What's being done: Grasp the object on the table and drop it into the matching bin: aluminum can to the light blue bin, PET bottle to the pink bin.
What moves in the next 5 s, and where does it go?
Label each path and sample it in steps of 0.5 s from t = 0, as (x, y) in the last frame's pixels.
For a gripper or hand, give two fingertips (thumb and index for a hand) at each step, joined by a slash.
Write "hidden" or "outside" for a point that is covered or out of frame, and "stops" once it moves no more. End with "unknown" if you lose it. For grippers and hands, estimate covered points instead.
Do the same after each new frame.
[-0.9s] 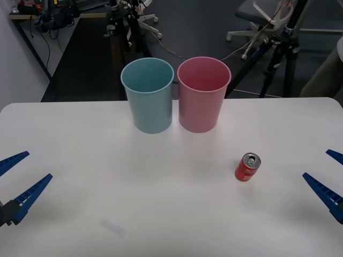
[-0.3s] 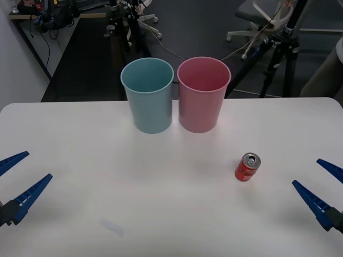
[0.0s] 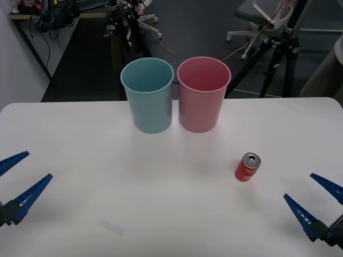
red aluminum can: (248, 167) (248, 167) (248, 167) (248, 167) (248, 167) (247, 167) (245, 168) (247, 167) (249, 158) (244, 136) (223, 103)
person's hand: outside (342, 23)/(339, 31) (339, 22)/(334, 31) (335, 20)/(330, 29) (333, 17)/(328, 26) (333, 17)/(328, 26) (334, 17)/(328, 26) (335, 15)/(329, 24) (338, 6)/(332, 13) outside outside
robot's right gripper: (289, 196)/(312, 177) (276, 199)/(303, 181) (253, 192)/(278, 174) (235, 183)/(258, 166) (227, 175)/(250, 159) (224, 172)/(248, 156) (233, 167)/(242, 161) (239, 162)/(240, 162) (239, 153)/(241, 152) (233, 130)/(235, 129) (216, 98)/(218, 97)

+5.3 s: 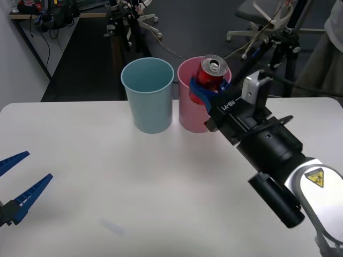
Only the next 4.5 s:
red aluminum can: (208, 80) (179, 48) (160, 39) (149, 44) (147, 45) hidden hidden hidden hidden hidden
robot's right gripper: (196, 73)/(198, 72) (169, 39)/(171, 38) (151, 34)/(153, 33) (144, 40)/(146, 40) (132, 44)/(154, 37) (126, 45)/(158, 35) (129, 47)/(162, 36) (156, 75)/(188, 57) (214, 123)/(240, 99) (278, 159)/(298, 134)

